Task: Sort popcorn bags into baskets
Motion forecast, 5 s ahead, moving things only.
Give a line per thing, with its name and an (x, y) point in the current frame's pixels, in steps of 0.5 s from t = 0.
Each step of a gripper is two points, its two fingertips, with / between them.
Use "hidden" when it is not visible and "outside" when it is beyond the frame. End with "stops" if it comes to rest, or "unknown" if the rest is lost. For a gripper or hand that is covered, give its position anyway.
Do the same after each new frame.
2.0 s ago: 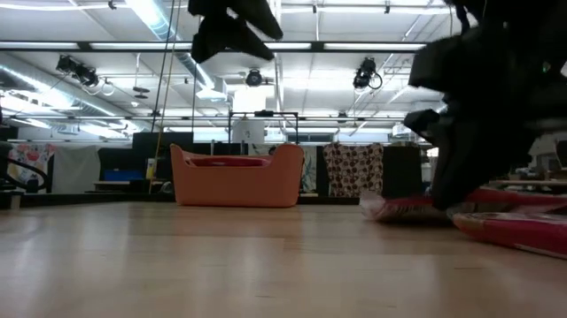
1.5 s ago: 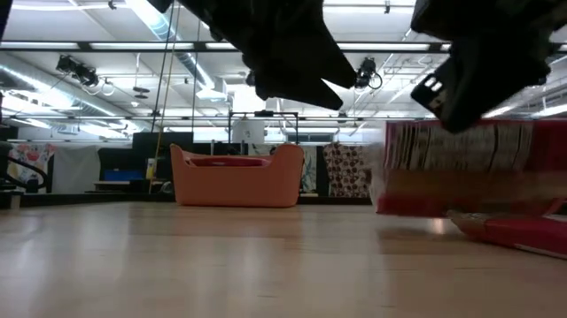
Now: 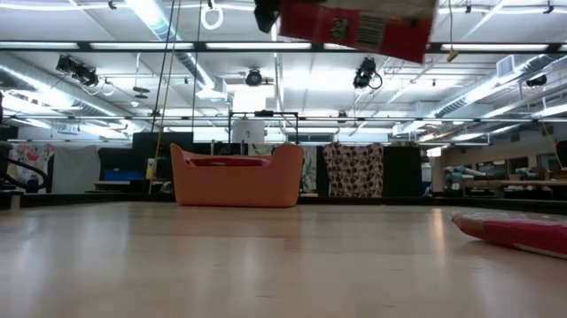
red popcorn bag: (359, 11) (302, 41) (265, 94) (245, 126) (231, 146) (227, 151) (225, 156) stops
red popcorn bag: (530, 234) (530, 234) (530, 234) (530, 234) (530, 234) (530, 234) (530, 234) (530, 234) (535, 235) (436, 226) (317, 212)
robot's left gripper: outside (282, 31)/(282, 29) (253, 87)/(253, 87) (232, 130)/(232, 131) (219, 145)/(219, 150) (214, 111)/(219, 115) (236, 92)/(242, 79) (255, 53)/(259, 27) (253, 16)/outside (251, 7)/outside (251, 41)/(256, 10)
robot's right gripper: outside outside outside/(373, 5) outside/(368, 22) (354, 25)/(360, 47) (338, 48)/(345, 69) (387, 72)/(378, 97) (528, 150)/(481, 170) outside (510, 248)/(469, 239) (322, 157)/(326, 159)

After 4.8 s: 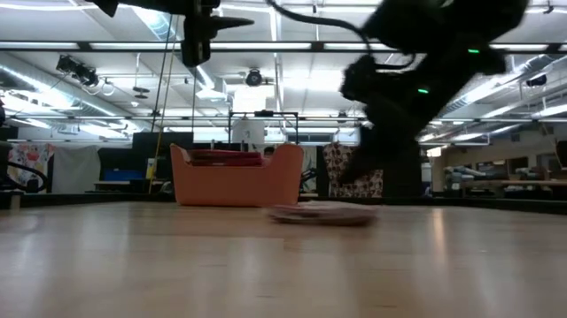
red popcorn bag: (322, 213) (308, 211) (297, 209) (297, 209) (282, 207) (290, 183) (288, 124) (261, 117) (235, 128) (235, 142) (242, 138)
robot's left gripper: (254, 21)/outside (246, 97)/(257, 71) (247, 181)/(267, 161) (248, 212)/(270, 193) (262, 215)/(284, 193) (277, 191)/(279, 189) (274, 106)/(276, 104) (245, 119)/(246, 117) (229, 130)/(230, 129) (228, 137)/(230, 132) (232, 130)/(235, 126)
robot's right gripper: (343, 183)/(347, 182) (329, 133)/(332, 136) (371, 167)/(370, 167) (354, 196)/(353, 192) (329, 207)/(328, 205) (336, 164)/(335, 166) (376, 100)/(380, 104) (371, 100)/(376, 104) (362, 93)/(366, 97) stops

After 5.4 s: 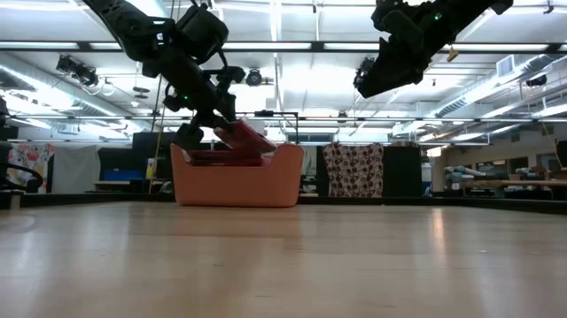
red popcorn bag: (244, 139) (241, 152) stops
robot's left gripper: (234, 131)/(237, 127) (236, 135)/(247, 120) (240, 75)/(250, 60) (220, 65)/(228, 52) (180, 55)/(185, 41) (145, 73)/(150, 59) (137, 86)/(142, 72) (143, 62)/(145, 46) (146, 50)/(146, 34) (157, 95)/(158, 81) (158, 97)/(159, 95)
robot's right gripper: (359, 89)/(363, 94) (358, 88)/(362, 93) (374, 70)/(377, 80) (411, 71)/(413, 83) (433, 62)/(433, 76) (445, 63)/(445, 79) (439, 76)/(437, 93) (436, 77)/(435, 93) (440, 71)/(437, 87) (450, 64)/(442, 78) (450, 64)/(442, 78)

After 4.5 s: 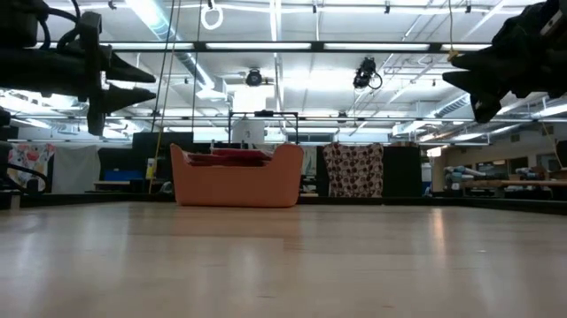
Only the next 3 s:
robot's left gripper: (157, 95)/(158, 81) (158, 97)/(159, 95) stops

